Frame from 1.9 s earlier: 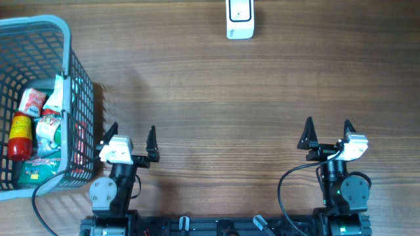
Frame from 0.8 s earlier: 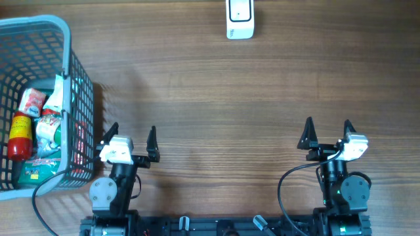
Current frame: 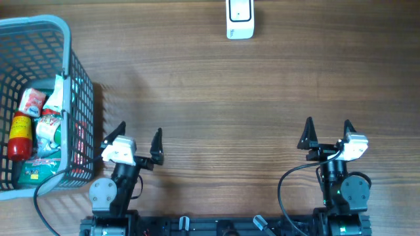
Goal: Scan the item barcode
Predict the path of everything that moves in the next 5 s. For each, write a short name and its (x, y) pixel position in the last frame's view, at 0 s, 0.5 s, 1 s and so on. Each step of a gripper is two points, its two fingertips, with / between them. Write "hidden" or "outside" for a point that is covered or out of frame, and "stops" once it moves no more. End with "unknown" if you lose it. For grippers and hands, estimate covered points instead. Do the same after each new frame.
small jar with green lid: (51, 129) (51, 129) (51, 129) (51, 129) (51, 129) (51, 129) hidden (41, 114) (25, 75) (180, 66) (220, 90)
robot's left gripper: (125, 122)/(159, 129) (128, 117)/(162, 128) (107, 88)/(148, 93) (61, 75)/(104, 58) (6, 128)/(26, 89) (38, 144)/(52, 112) (58, 147)/(67, 126) (36, 128)/(44, 108) (25, 79)/(35, 55) (171, 69)/(193, 61) (212, 95)/(232, 94)

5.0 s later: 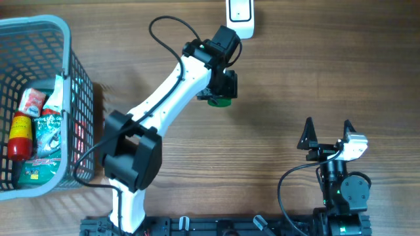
small jar with green lid: (220, 90) (245, 103) (251, 112) stops
light teal packet: (57, 96) (57, 96) (57, 96) (57, 96) (57, 96) (57, 96) (56, 94) (49, 84) (43, 74) (44, 69) (91, 71)
robot's left gripper: (212, 95)/(232, 94) (237, 105)/(256, 107) (236, 114)/(264, 119) (222, 102)/(254, 108) (144, 65)/(182, 58) (4, 94)/(25, 55) (44, 116)/(53, 93) (66, 97)/(67, 96) (32, 84)/(33, 83) (17, 83)/(17, 82) (92, 81)/(92, 80)

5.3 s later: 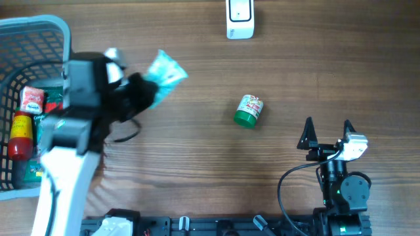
light teal packet: (161, 79) (197, 99) (219, 112) stops
small pink tissue pack: (32, 100) (32, 100) (32, 100) (32, 100) (32, 100) hidden hidden hidden (40, 108) hidden hidden
robot's left gripper: (156, 88)/(157, 88) (194, 107)/(195, 106) (207, 121)/(230, 111) (155, 85)/(186, 65) (51, 87)/(74, 53) (20, 117)/(27, 79) (39, 122)/(44, 95) (39, 110)/(39, 110) (18, 99)/(18, 99) (13, 90)/(13, 90) (49, 93)/(49, 93)

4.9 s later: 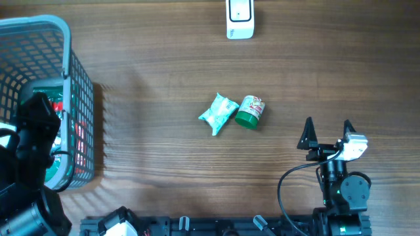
small pink tissue pack: hidden hidden hidden (39, 112) hidden (5, 62) (85, 70) hidden hidden hidden hidden
robot's left gripper: (42, 95)/(42, 95) (80, 71)/(80, 71) outside (34, 126)/(35, 92) (45, 122)/(45, 105) (14, 91)/(14, 89) (117, 71)/(119, 69) (164, 85)/(166, 84) (172, 94)/(174, 93) (185, 124)/(199, 121) (164, 92)/(197, 81)

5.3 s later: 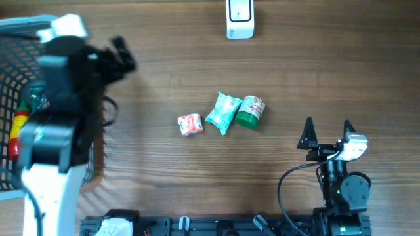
small pink tissue pack: (190, 125) (190, 125) (190, 125) (190, 125) (190, 125) (190, 125) (190, 125) (190, 125) (188, 125) (185, 126) (181, 127)
red sauce bottle with yellow label: (21, 132) (21, 132) (22, 132) (27, 129) (26, 88) (22, 38) (132, 21) (188, 71) (206, 98) (205, 107) (204, 115)
robot's left gripper: (86, 58)/(126, 43) outside (9, 132)/(43, 115) (16, 142)/(43, 129) (25, 131)/(36, 126) outside/(2, 41) (136, 22)/(154, 27) (200, 83)/(213, 84) (206, 116)/(218, 115) (195, 122)/(224, 116) (164, 39)/(206, 41)

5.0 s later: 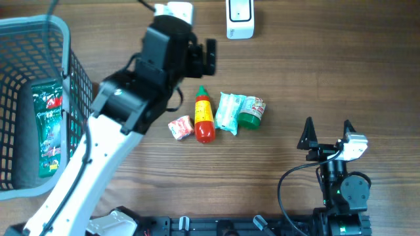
green glove package: (53, 128) (53, 128) (53, 128) (53, 128) (53, 128) (54, 128) (85, 107) (136, 74) (190, 73) (246, 93) (291, 109)
robot's left gripper: (164, 39)/(206, 41) outside/(17, 63) (38, 127)/(61, 102) (48, 128)/(76, 111) (45, 128)/(74, 114) (63, 123)/(63, 122) (23, 91)/(24, 90) (89, 42)/(90, 42) (238, 48)/(238, 48) (296, 76)/(297, 76) (298, 87)/(303, 86)

